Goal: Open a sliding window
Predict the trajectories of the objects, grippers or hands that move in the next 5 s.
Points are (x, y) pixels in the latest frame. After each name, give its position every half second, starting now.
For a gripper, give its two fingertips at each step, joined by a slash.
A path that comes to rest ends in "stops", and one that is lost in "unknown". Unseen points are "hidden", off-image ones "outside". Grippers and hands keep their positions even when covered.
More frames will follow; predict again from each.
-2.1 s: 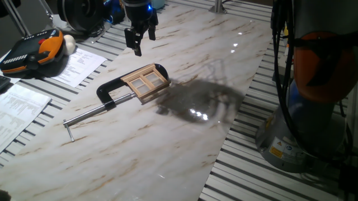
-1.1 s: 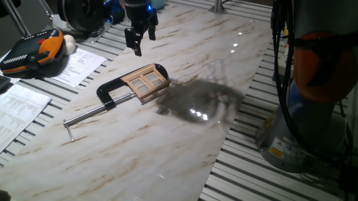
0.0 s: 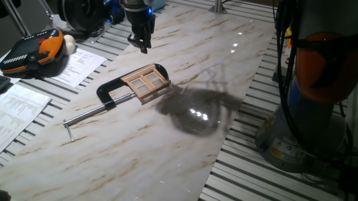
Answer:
gripper: (144, 51)/(148, 46) (144, 50)/(144, 50) (143, 55)/(143, 55) (142, 57)/(142, 57) (142, 59)/(142, 59) (143, 60)/(143, 60) (145, 63)/(145, 63) (148, 68)/(148, 68) (149, 73)/(149, 73) (150, 78)/(150, 78) (152, 79)/(152, 79)

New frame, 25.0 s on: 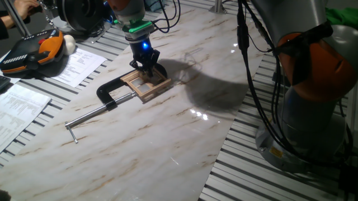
gripper: (149, 75)/(149, 75) (153, 76)/(153, 76) (155, 77)/(155, 77) (156, 79)/(156, 79) stops

